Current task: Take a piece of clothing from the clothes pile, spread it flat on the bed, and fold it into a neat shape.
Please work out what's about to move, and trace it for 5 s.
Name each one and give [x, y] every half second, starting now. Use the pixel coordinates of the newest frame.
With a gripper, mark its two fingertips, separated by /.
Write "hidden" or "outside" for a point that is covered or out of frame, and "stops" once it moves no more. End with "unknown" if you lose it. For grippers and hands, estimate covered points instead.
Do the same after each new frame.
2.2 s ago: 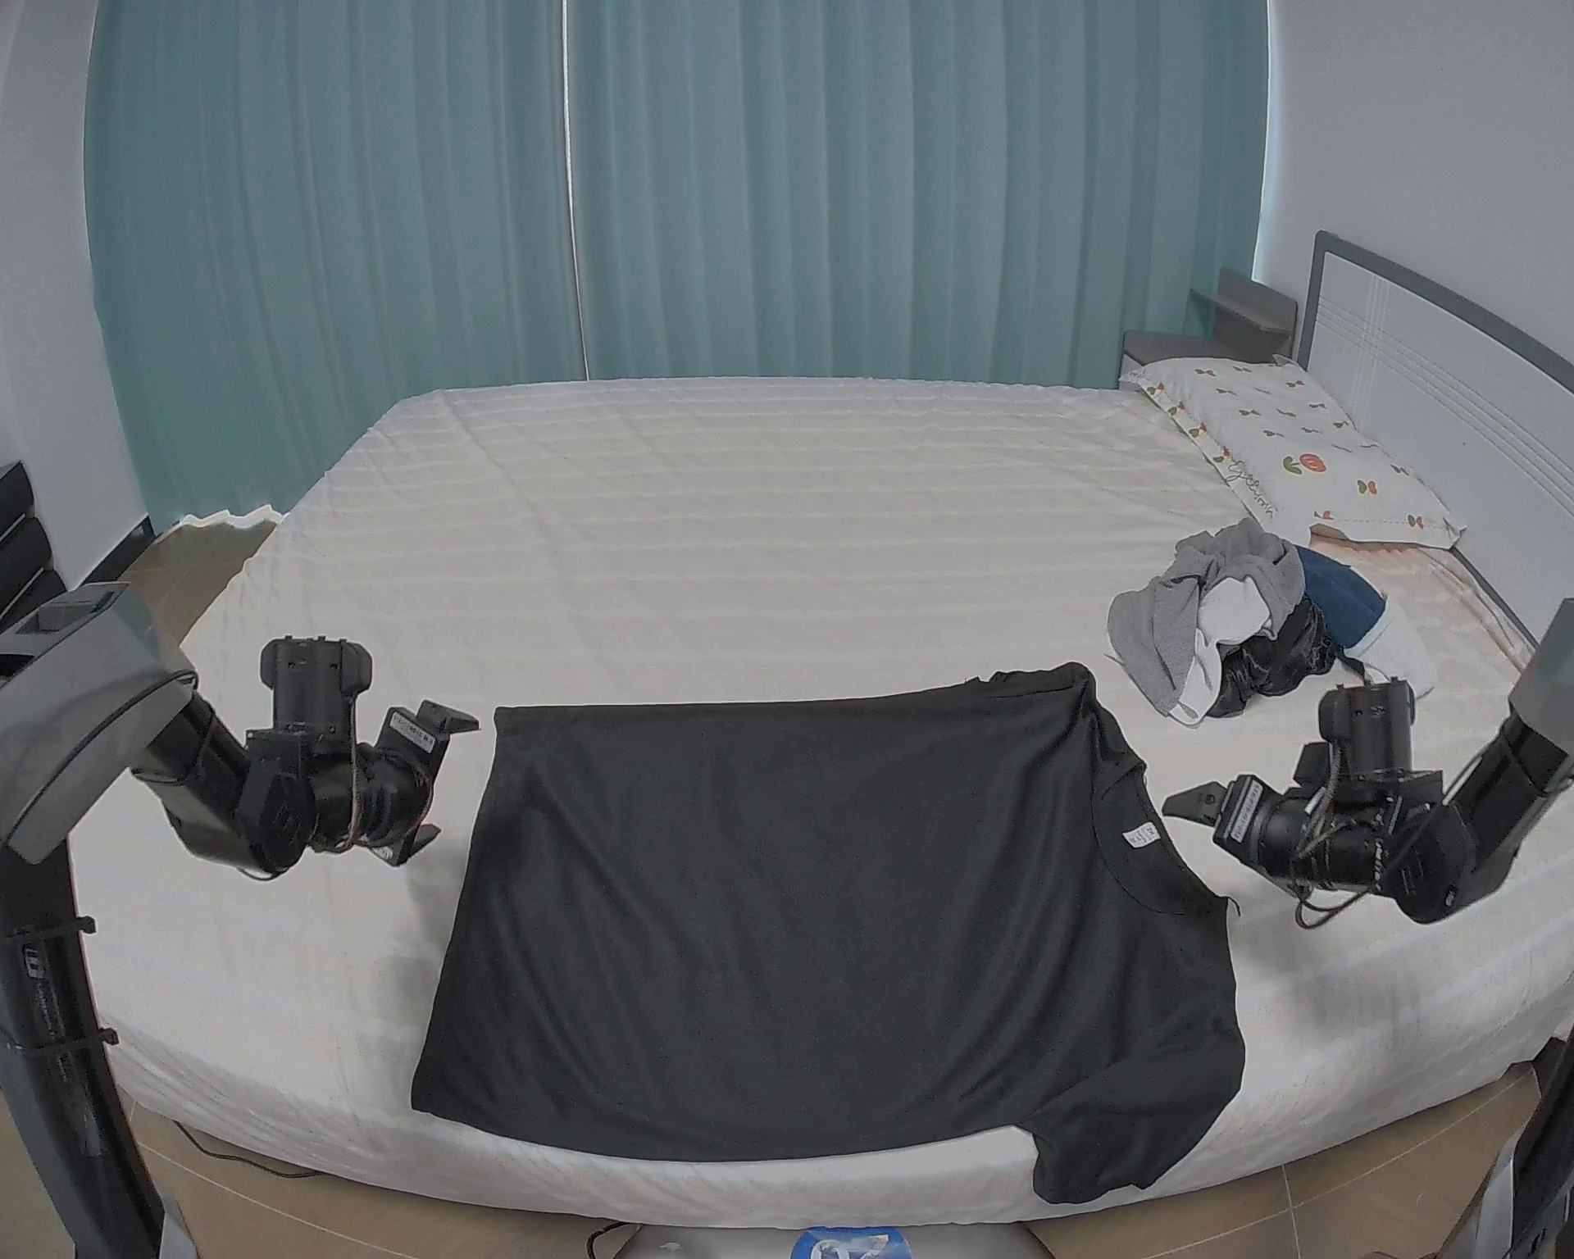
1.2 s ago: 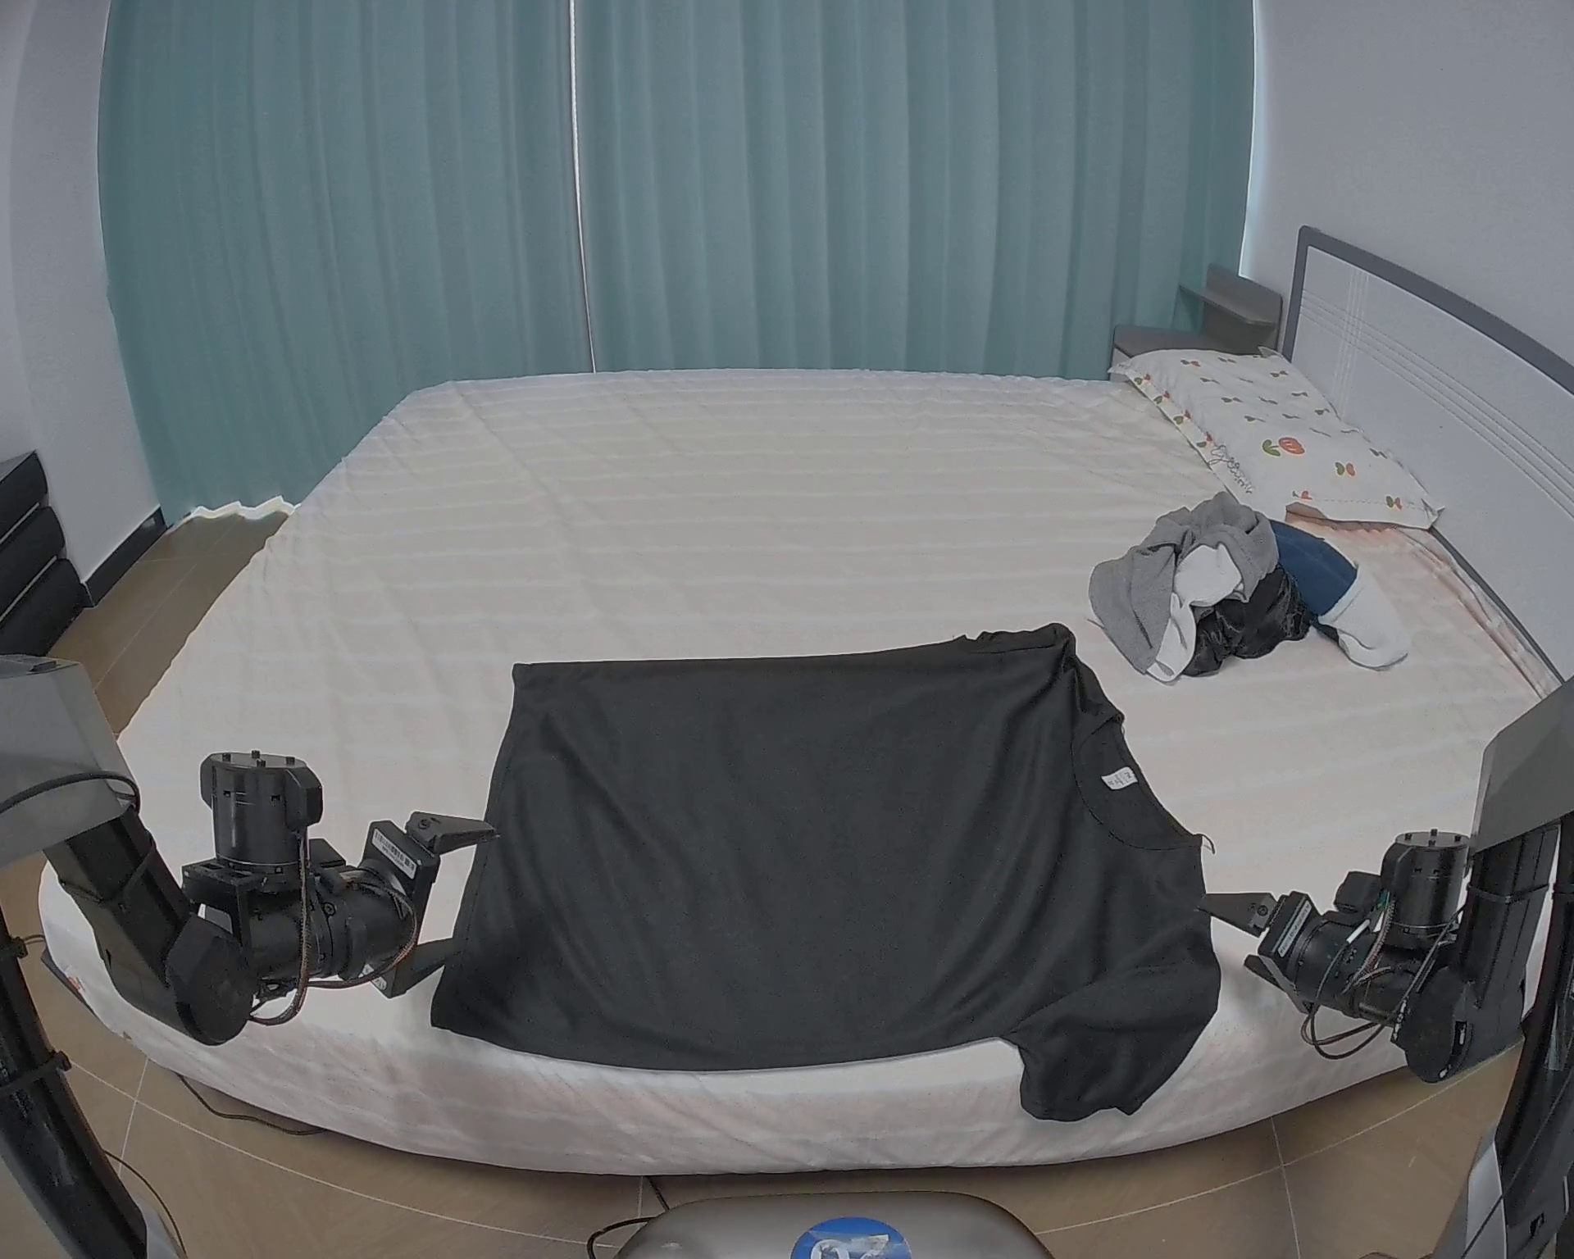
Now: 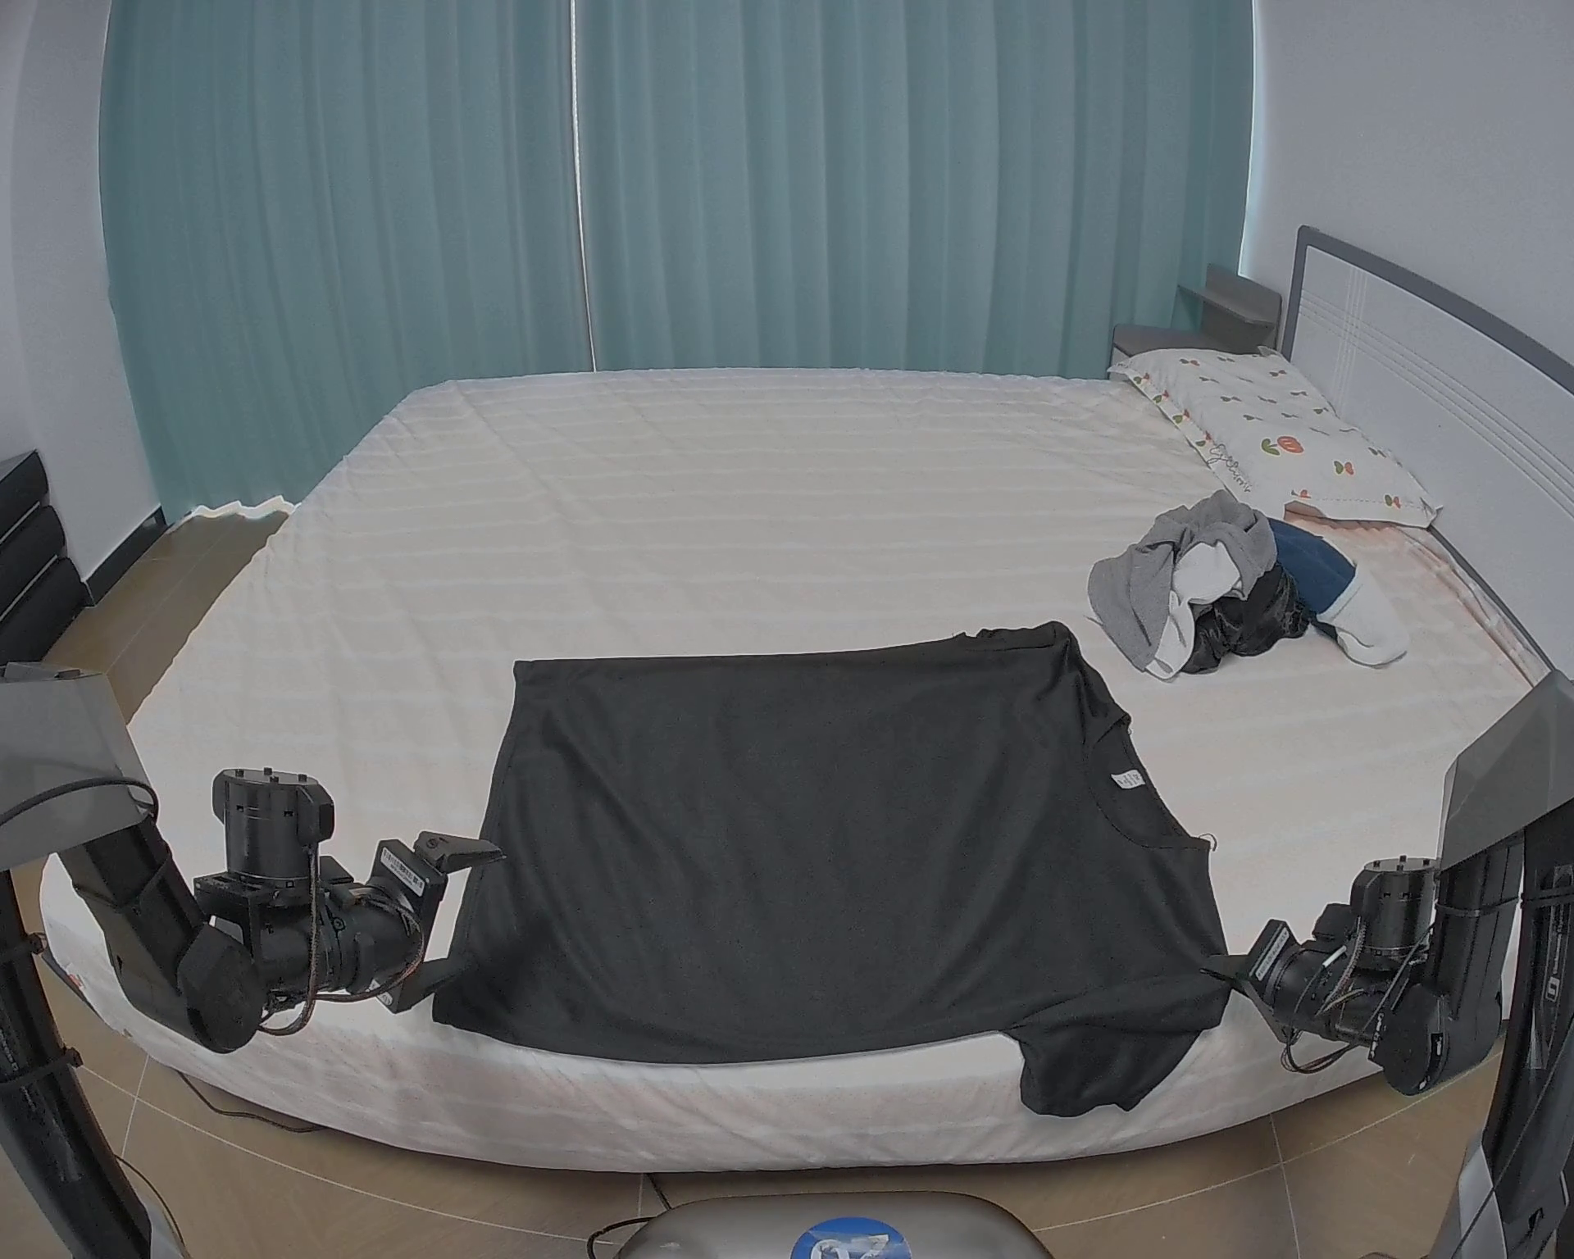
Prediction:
robot's left gripper: [464, 958]/[497, 853] [459, 973]/[500, 874] [434, 979]/[491, 895] [435, 1014]/[510, 952] [444, 1003]/[525, 951] [445, 1024]/[529, 986] [456, 1000]/[541, 965] [463, 1010]/[532, 982] [469, 1005]/[475, 1002] [480, 989]/[485, 985] [476, 987]/[481, 983]
robot's right gripper: [1214, 956]/[1217, 960] [1227, 968]/[1229, 971] [1211, 940]/[1246, 991] [1210, 931]/[1252, 994] [1208, 931]/[1250, 993] [1205, 934]/[1248, 996] [1203, 934]/[1246, 996] [1199, 937]/[1243, 998] [1199, 937]/[1244, 998] [1207, 929]/[1252, 988] [1191, 935]/[1221, 971]

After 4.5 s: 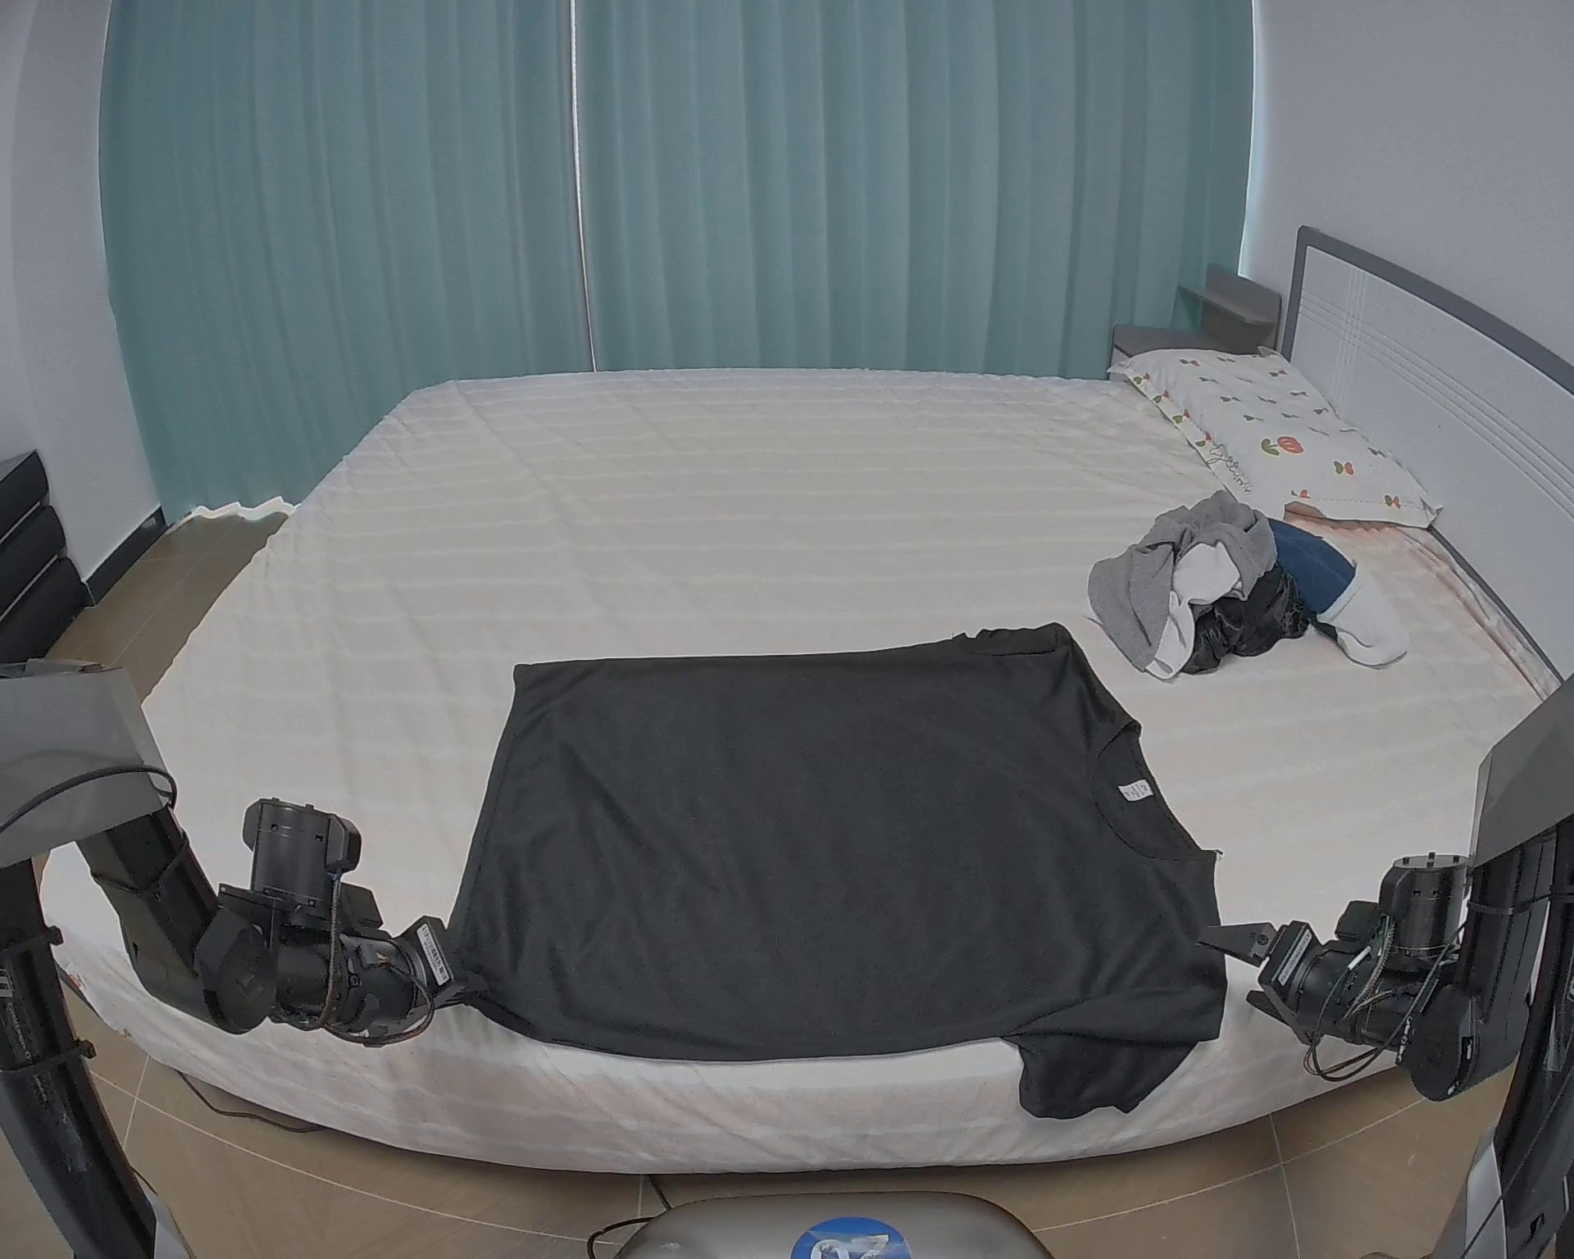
black t-shirt: [836, 858] [835, 856] [834, 853] [834, 851] [834, 851] [834, 851] [834, 849] [835, 844] [831, 853] [830, 876] [826, 903]
robot's left gripper: [480, 989]/[485, 985] [476, 987]/[481, 983] [476, 988]/[481, 983] [476, 985]/[481, 980] [476, 984]/[481, 979] [477, 984]/[481, 979] [472, 978]/[477, 973] [445, 961]/[450, 956] [428, 994]/[433, 991] [418, 1028]/[425, 1026] [408, 1079]/[415, 1079]
robot's right gripper: [1207, 929]/[1252, 988] [1191, 935]/[1221, 971] [1206, 868]/[1208, 871] [1176, 844]/[1218, 899] [1199, 890]/[1237, 940] [1125, 950]/[1180, 985] [1172, 973]/[1176, 975] [1195, 990]/[1198, 992] [1209, 1011]/[1212, 1012] [1217, 1057]/[1221, 1057] [1227, 1080]/[1231, 1079]

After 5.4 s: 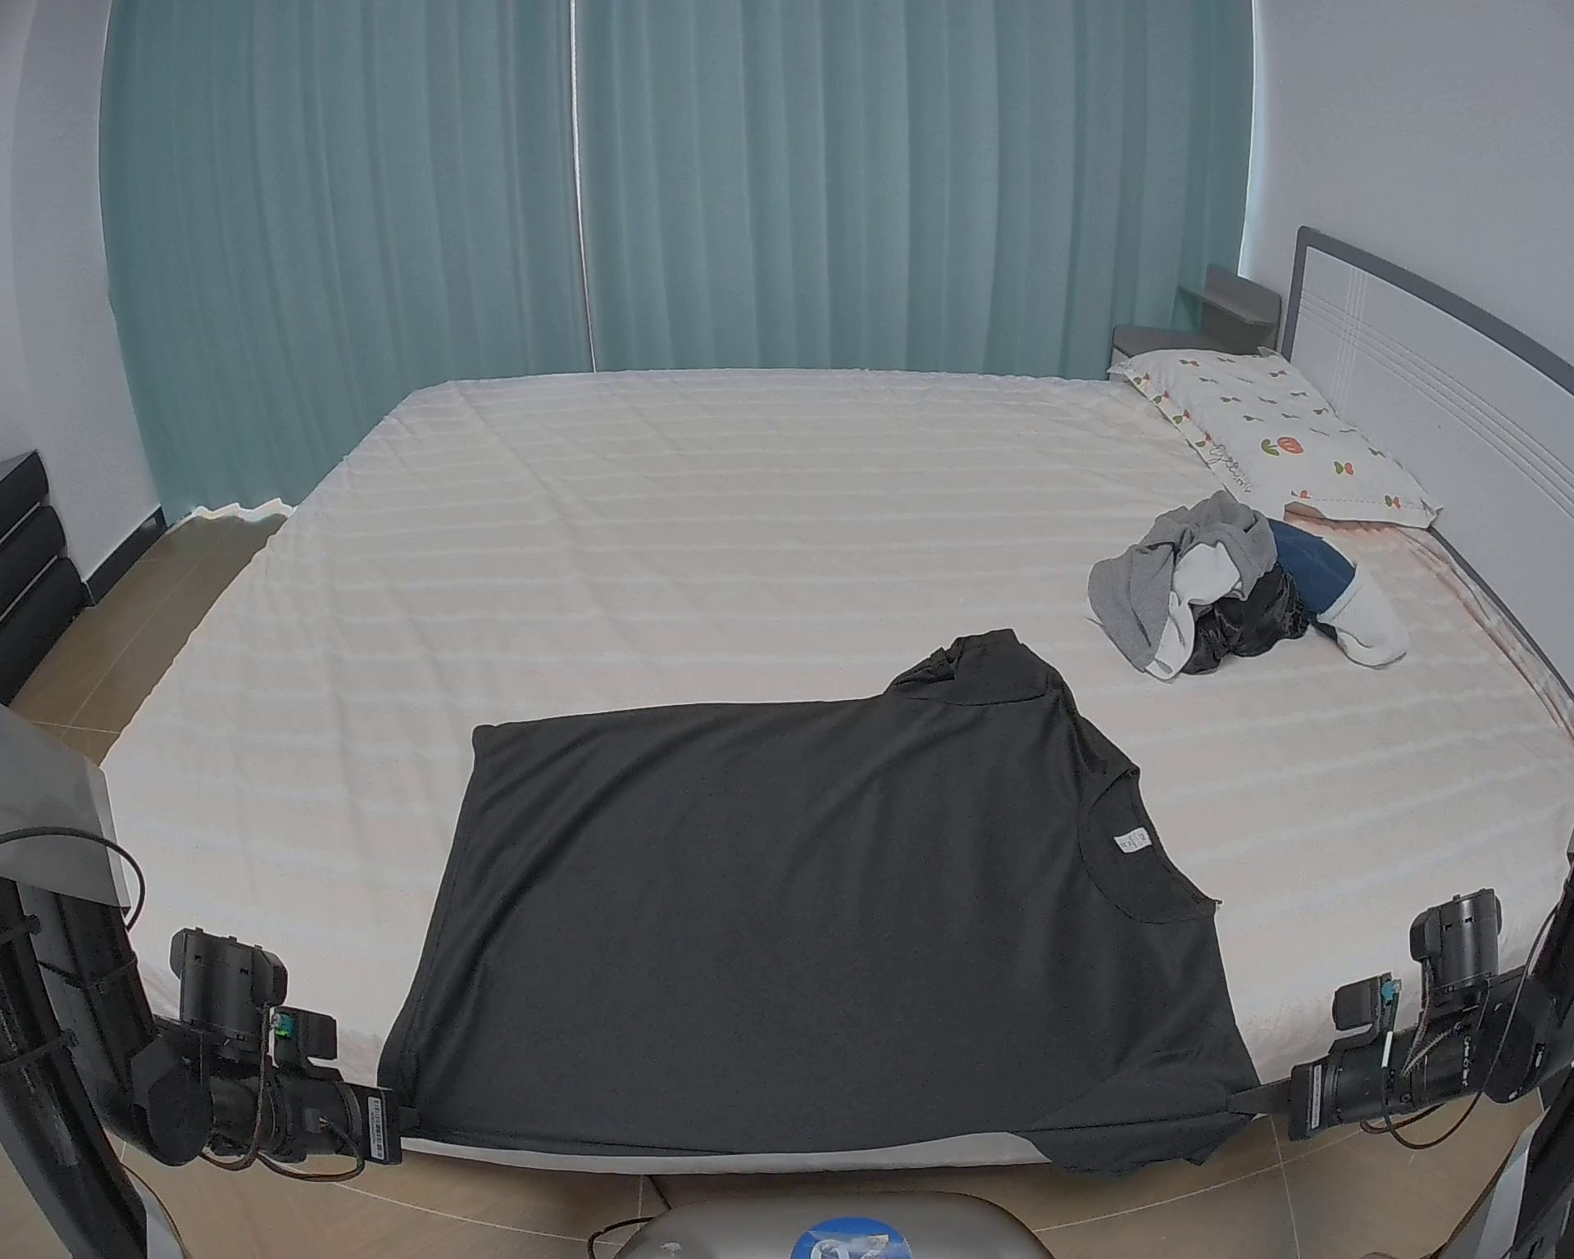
black t-shirt: [824, 927] [824, 927] [820, 885] [817, 850] [817, 844] [817, 843] [817, 843] [817, 843] [817, 848] [818, 873] [819, 890]
robot's left gripper: [403, 1112]/[411, 1114] [399, 1090]/[406, 1091] [404, 927]/[409, 922] [426, 881]/[430, 875] [446, 855]/[449, 848] [462, 846]/[465, 840] [470, 843]/[473, 836] [454, 882]/[489, 788] [421, 871]/[441, 767] [393, 882]/[408, 775] [394, 883]/[410, 776]
robot's right gripper: [1236, 1093]/[1239, 1092] [1245, 1075]/[1249, 1074] [1245, 902]/[1249, 904] [1235, 858]/[1237, 860] [1201, 833]/[1204, 835] [1167, 829]/[1171, 831] [1160, 814]/[1163, 816] [1139, 777]/[1192, 830] [1192, 794]/[1233, 868] [1169, 858]/[1204, 946] [1126, 909]/[1174, 990]

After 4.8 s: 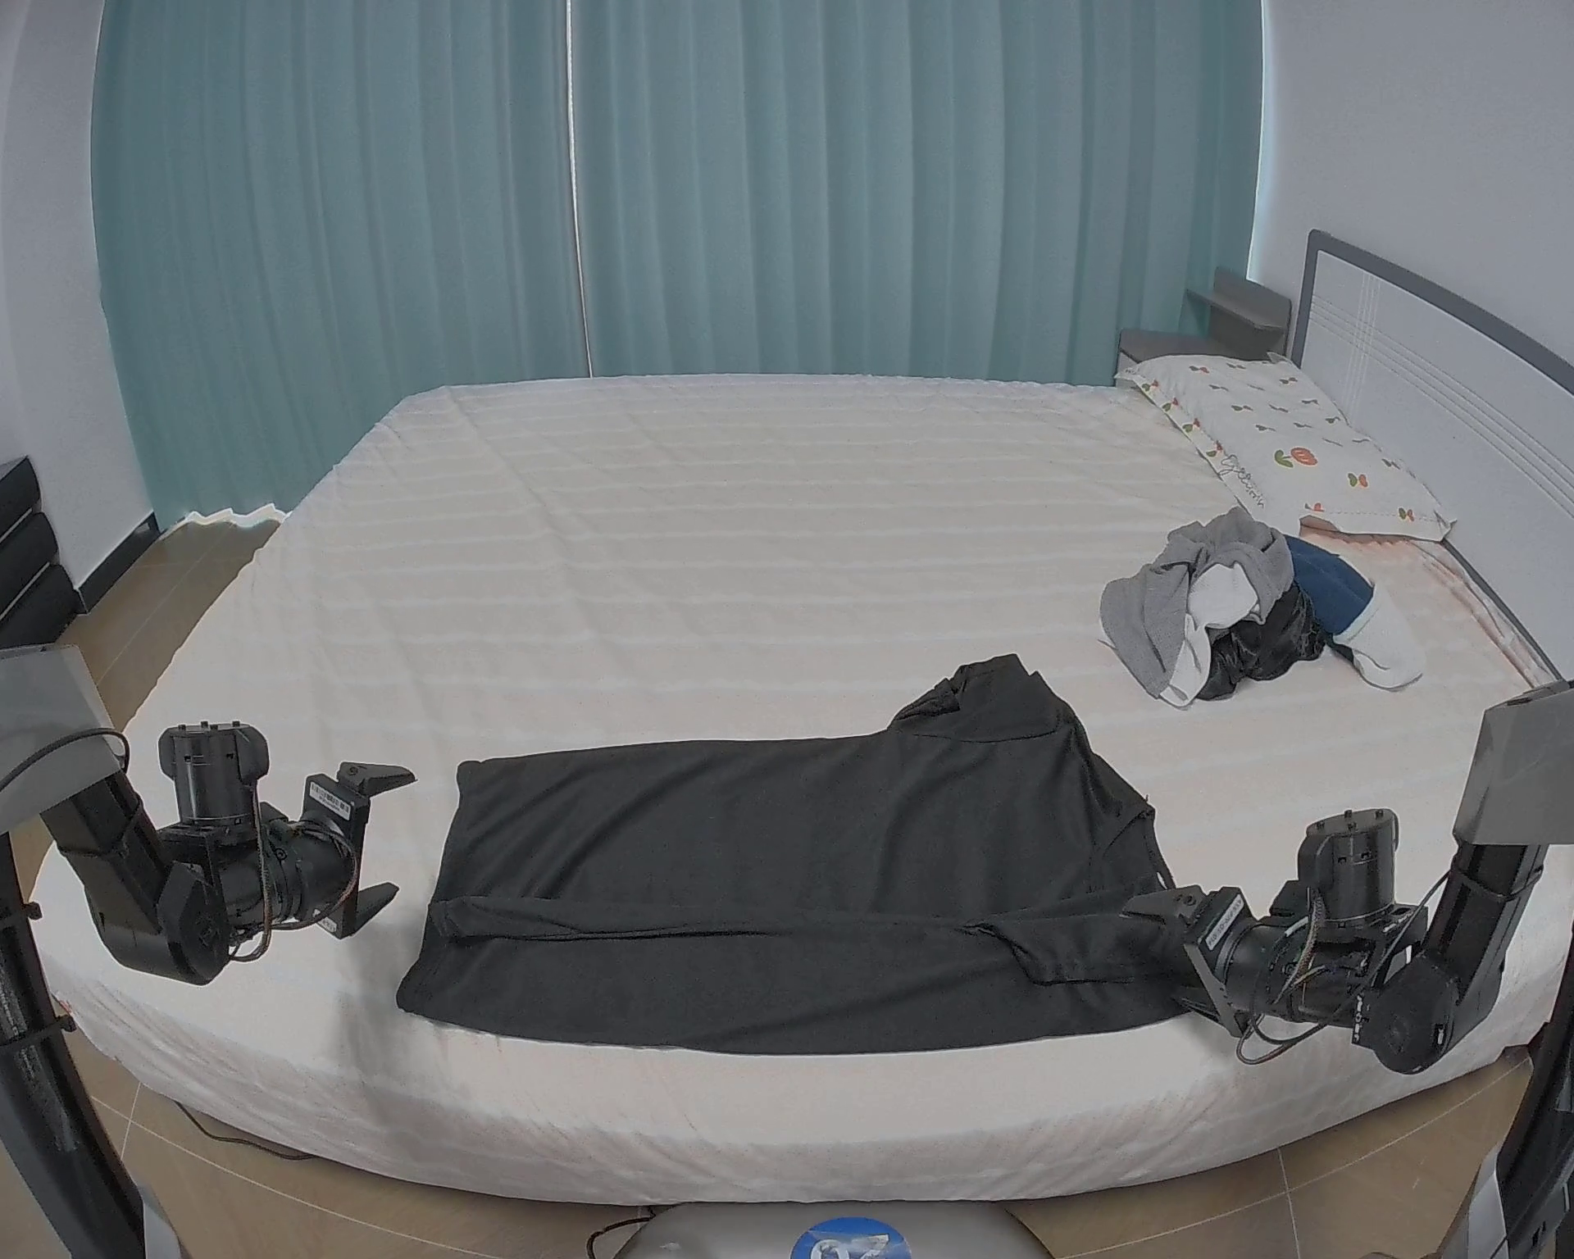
robot's right gripper: [1134, 899]/[1180, 981] [1113, 914]/[1164, 994] [1085, 897]/[1131, 978] [1082, 917]/[1132, 995] [1105, 952]/[1108, 956] [1116, 943]/[1119, 947] [1129, 954]/[1132, 958] [1111, 925]/[1171, 992] [1137, 873]/[1194, 941] [1148, 899]/[1158, 912] [1162, 900]/[1169, 911]

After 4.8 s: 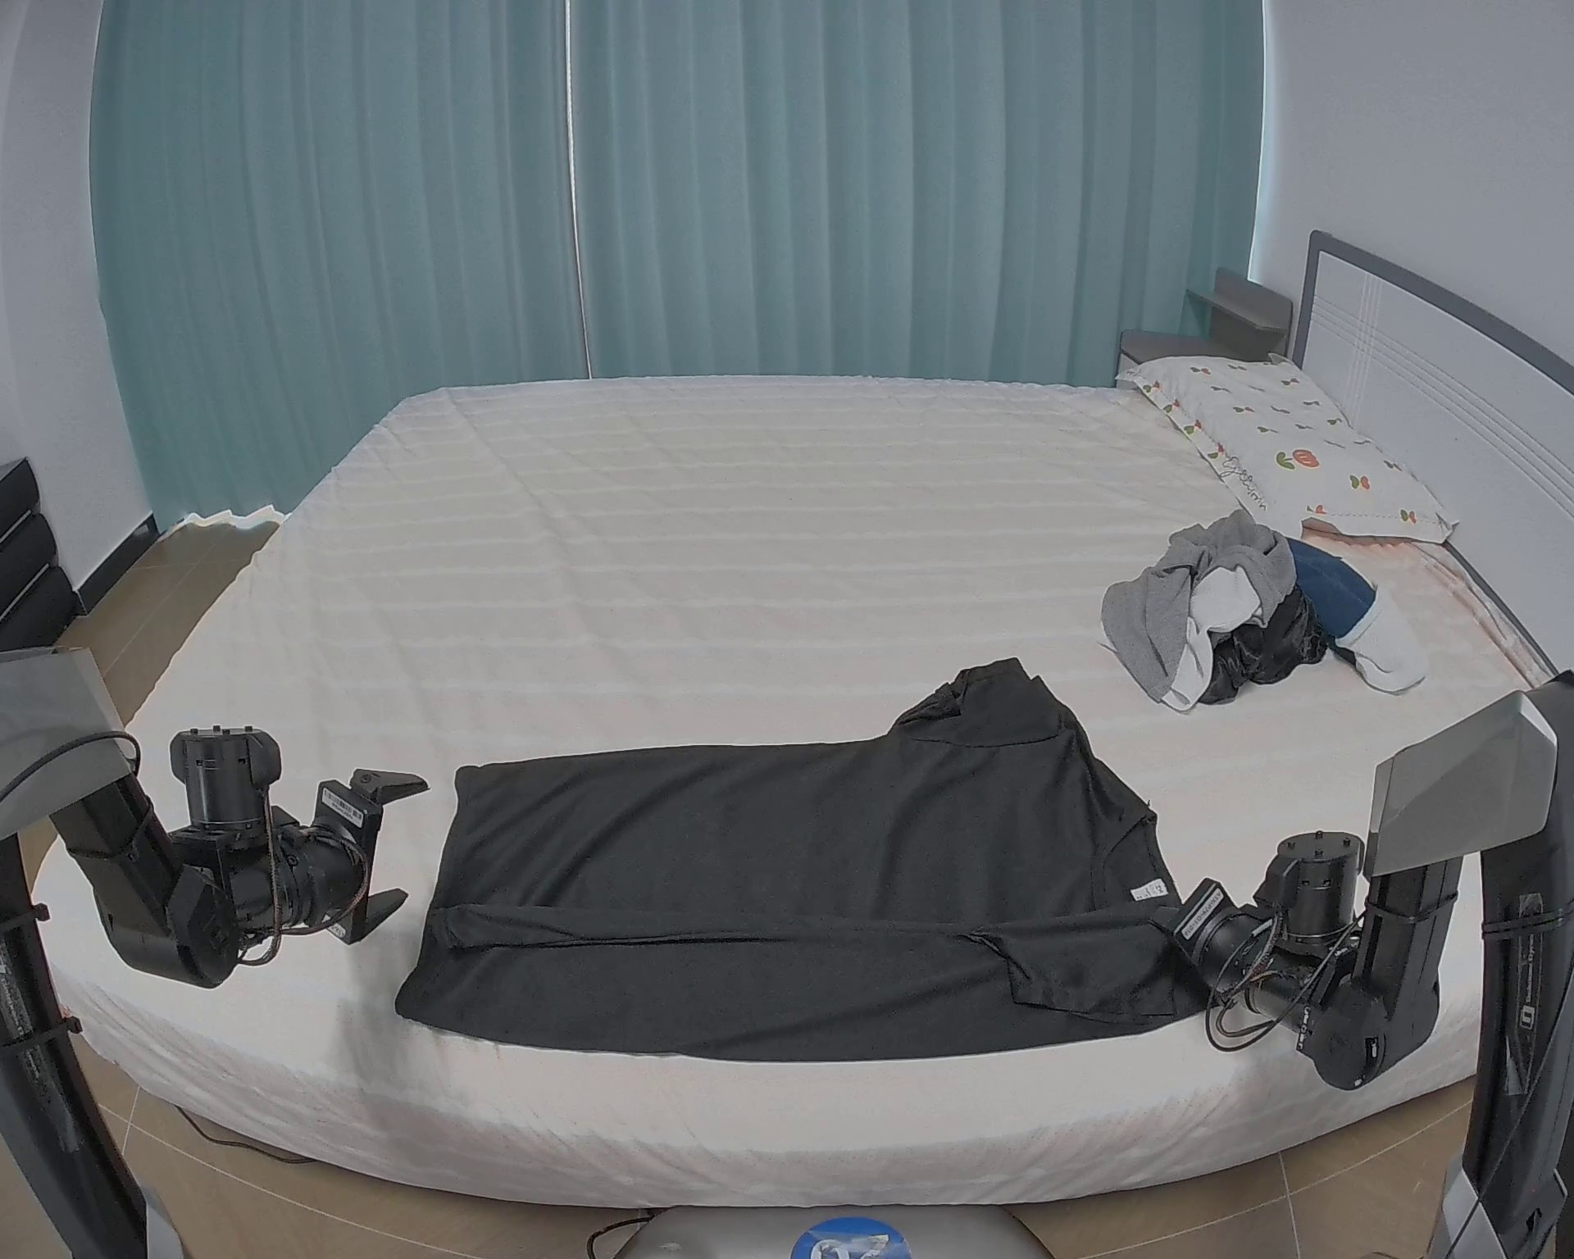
robot's left gripper: [403, 890]/[422, 785] [410, 893]/[432, 788] [435, 944]/[477, 845] [451, 955]/[508, 867] [453, 902]/[492, 802] [400, 860]/[423, 757] [431, 910]/[475, 811] [554, 925]/[621, 829] [590, 942]/[663, 855] [526, 867]/[570, 767] [452, 829]/[478, 725]
robot's right gripper: [1162, 905]/[1165, 909] [1141, 869]/[1188, 937] [1158, 875]/[1204, 946] [1164, 871]/[1210, 943] [1158, 873]/[1205, 944] [1155, 877]/[1203, 947] [1151, 883]/[1200, 953] [1134, 897]/[1185, 964] [1125, 907]/[1178, 973] stops

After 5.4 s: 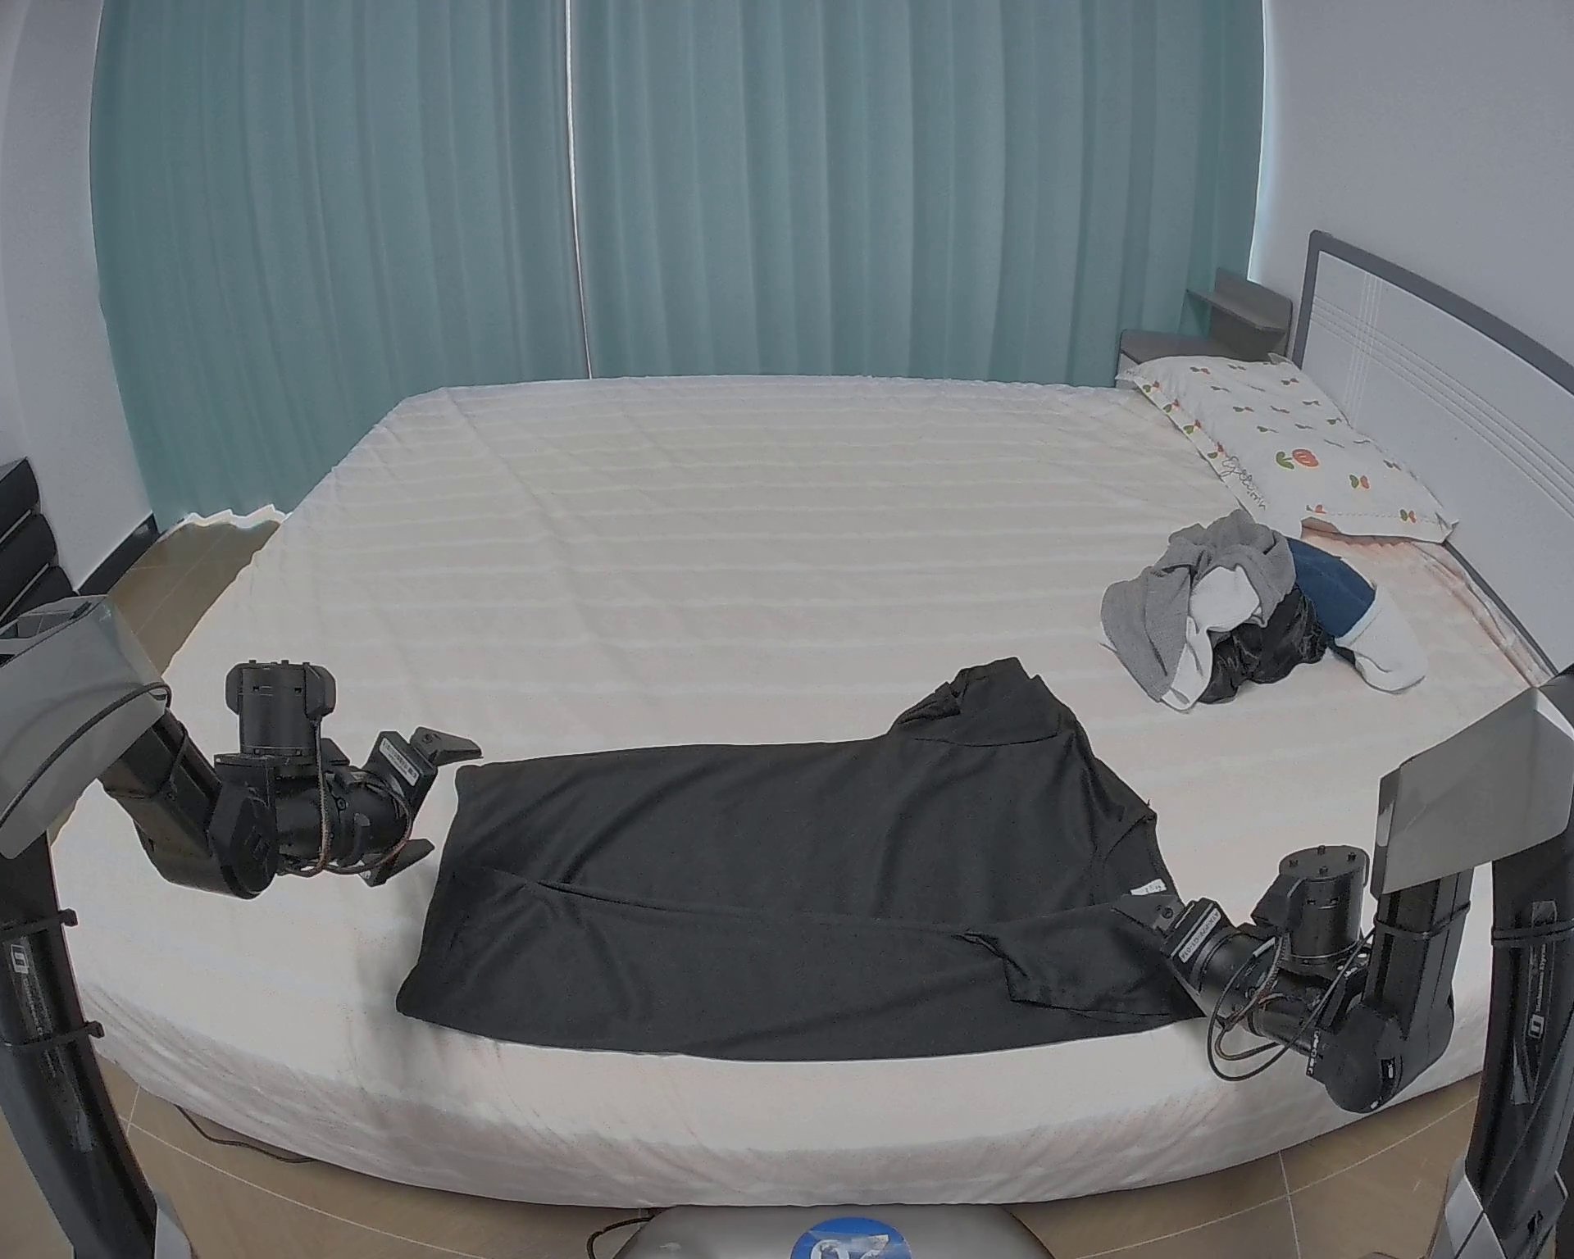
robot's left gripper: [430, 843]/[477, 755] [449, 841]/[506, 769] [452, 867]/[516, 803] [453, 874]/[519, 820] [453, 888]/[521, 839] [475, 863]/[480, 860] [457, 857]/[461, 854] [447, 852]/[451, 848] stops
robot's right gripper: [1125, 893]/[1177, 960] [1123, 892]/[1175, 959] [1120, 896]/[1173, 962] [1119, 900]/[1173, 965] [1120, 895]/[1172, 962] [1122, 885]/[1174, 953] [1143, 851]/[1191, 923] [1165, 847]/[1207, 919] [1147, 861]/[1194, 916] [1119, 861]/[1168, 913] [1148, 874]/[1150, 877]

